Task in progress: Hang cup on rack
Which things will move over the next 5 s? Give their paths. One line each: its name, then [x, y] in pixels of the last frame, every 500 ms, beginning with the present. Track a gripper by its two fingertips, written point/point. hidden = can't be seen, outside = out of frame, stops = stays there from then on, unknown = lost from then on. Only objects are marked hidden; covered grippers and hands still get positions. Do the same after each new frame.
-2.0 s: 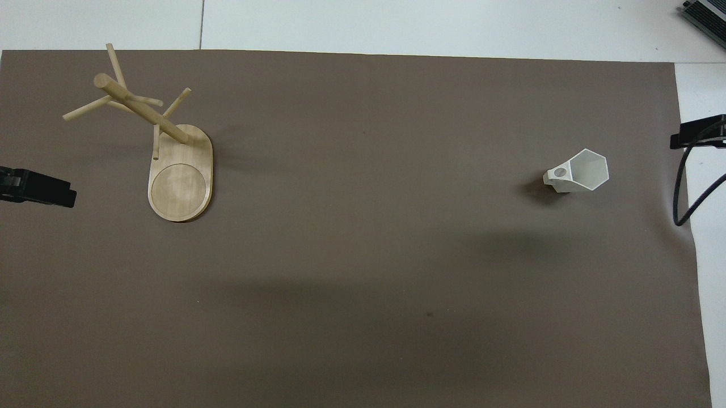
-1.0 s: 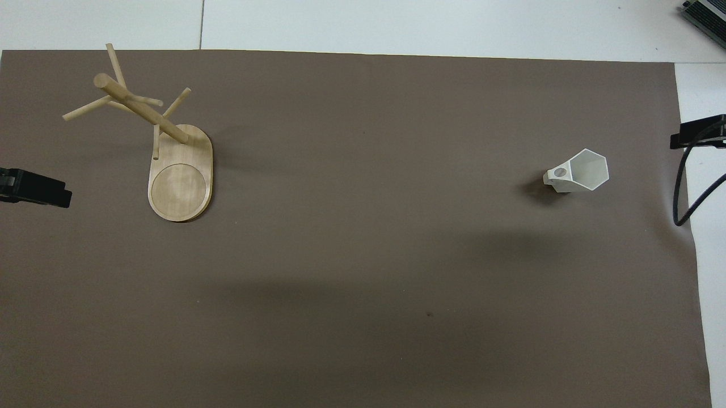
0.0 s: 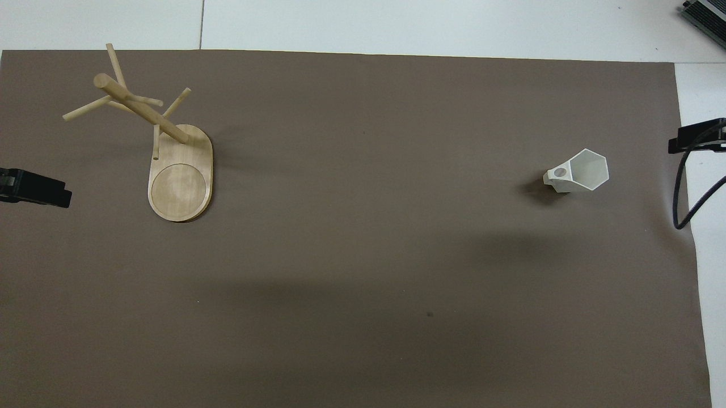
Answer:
white faceted cup: [579, 172] [579, 172] [579, 172] [579, 172] [579, 172] [579, 172] [579, 172] [579, 170] [575, 174] [551, 152] [421, 141]
robot's right gripper: outside/[674, 146] outside/[679, 148] outside/[679, 150] [681, 166]/[629, 161] [635, 150]/[589, 151] [622, 152]/[579, 154] [620, 161]/[584, 164] [603, 163]/[594, 164] [597, 169]/[595, 169] [586, 140]/[585, 140] [447, 136]/[445, 136]

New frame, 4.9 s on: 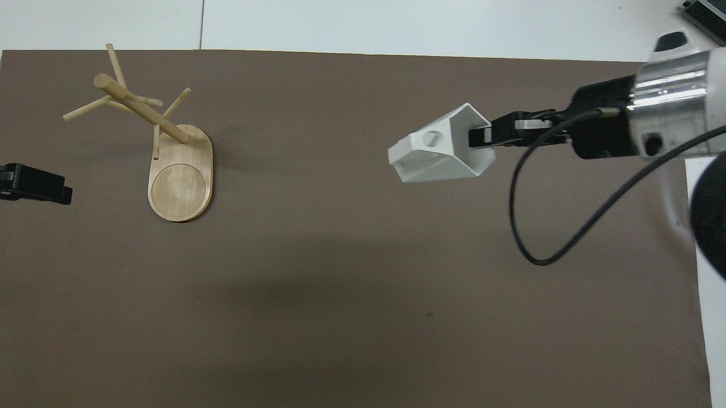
white faceted cup: [444, 145] [306, 123] [255, 131] [234, 134] [224, 141] [219, 144] [219, 144] [220, 145] [219, 144] [211, 133] [203, 126]
robot's left gripper: [63, 195]/outside [80, 173]/[22, 200] [102, 143]/[67, 200] [145, 126]/[125, 188] [164, 104]/[157, 169] [176, 110]/[174, 173] [197, 123]/[192, 184] [204, 131]/[200, 184] [203, 135]/[200, 180] [192, 129]/[194, 172] [179, 132]/[192, 167]
robot's right gripper: [472, 139]/[470, 139] [345, 120]/[343, 118] [283, 134]/[280, 132] [275, 140]/[273, 139] [259, 151]/[257, 150] [260, 150]/[257, 149] [260, 150]/[258, 149] [261, 150]/[258, 149] [260, 149]/[257, 148] [273, 153]/[254, 142] [294, 160]/[254, 137]

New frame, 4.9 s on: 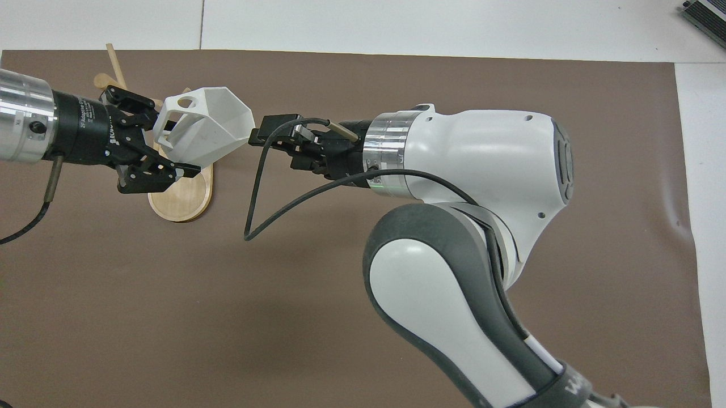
white faceted cup: [205, 127] [190, 118] [188, 120] [183, 120] [174, 118] [168, 118] [165, 120] [164, 116] stops
robot's left gripper: [182, 132]/[194, 168] [165, 134]/[187, 159] [166, 141]/[191, 159] [164, 144]/[190, 157] [154, 144]/[181, 152] [151, 146]/[178, 153] [146, 149]/[173, 156] [143, 148]/[171, 157] [137, 147]/[173, 160] [123, 143]/[163, 162] [125, 149]/[162, 187]
robot's right gripper: [291, 159]/[254, 138] [342, 144]/[298, 122] [495, 121]/[448, 119] [663, 141]/[602, 145] [680, 173]/[620, 177] [699, 185]/[636, 187] [715, 178]/[650, 176] [710, 180]/[648, 177] [695, 190]/[634, 186] stops

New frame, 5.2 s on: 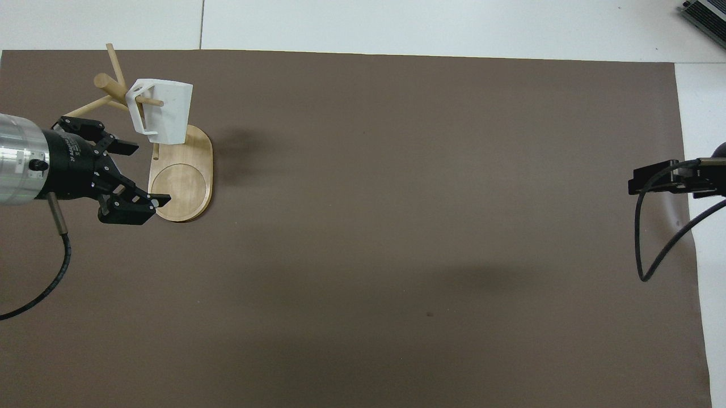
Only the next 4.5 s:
robot's left gripper: [132, 150]/[162, 197] [122, 144]/[127, 204] [103, 139]/[76, 193] [105, 152]/[53, 181] [99, 168]/[35, 179] [88, 178]/[19, 180] [76, 178]/[6, 179] [68, 183]/outside [64, 187]/outside [58, 187]/outside
robot's right gripper: [694, 191]/[633, 187] [676, 191]/[619, 186] [698, 178]/[637, 173] stops

